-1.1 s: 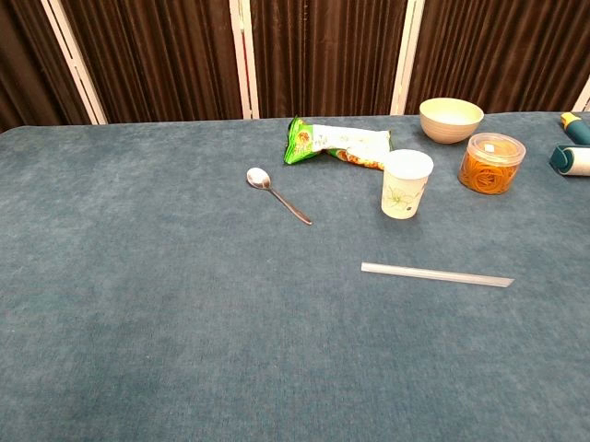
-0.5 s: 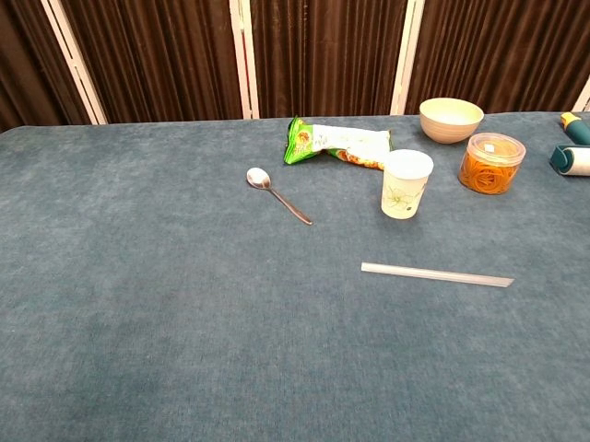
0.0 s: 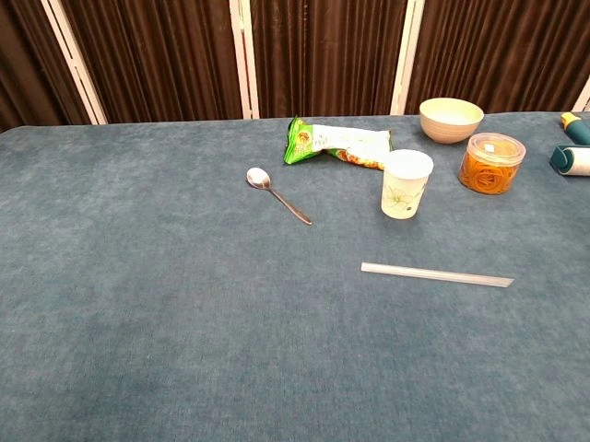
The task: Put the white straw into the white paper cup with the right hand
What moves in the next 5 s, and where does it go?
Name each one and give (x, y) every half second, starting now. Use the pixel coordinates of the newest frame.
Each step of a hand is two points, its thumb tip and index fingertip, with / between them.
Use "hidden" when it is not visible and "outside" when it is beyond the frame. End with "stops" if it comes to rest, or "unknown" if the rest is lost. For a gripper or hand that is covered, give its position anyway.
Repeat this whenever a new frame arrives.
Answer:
white straw: (437, 274) (437, 274) (437, 274) (437, 274) (437, 274) (437, 274) (437, 274) (437, 274) (439, 272) (442, 237) (459, 82)
black and white robot hand: outside (561, 153)/(548, 96) (458, 208)/(451, 160) (422, 246)/(419, 208) (403, 259)/(402, 235) (398, 270)/(397, 249) (401, 275)/(401, 257) (405, 278)/(406, 264) (406, 270)/(412, 258) (408, 232)/(415, 219) (437, 43)/(448, 43)

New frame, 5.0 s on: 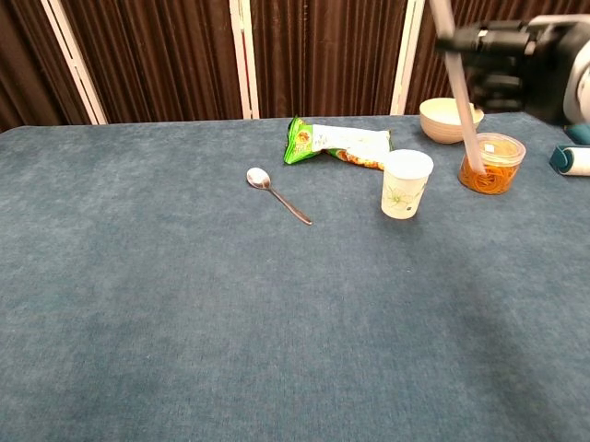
white straw: (459, 82) (445, 46) (437, 63) (444, 77) (436, 93) (425, 106) (413, 142) (417, 152) stops
black and white robot hand: (437, 43)/(448, 43) (445, 4)/(456, 4) (435, 35)/(446, 38) (443, 49)/(453, 53) (435, 67)/(445, 71) (425, 80)/(435, 84) (416, 84)/(430, 89) (432, 74)/(448, 81) (524, 0)/(539, 5) outside outside

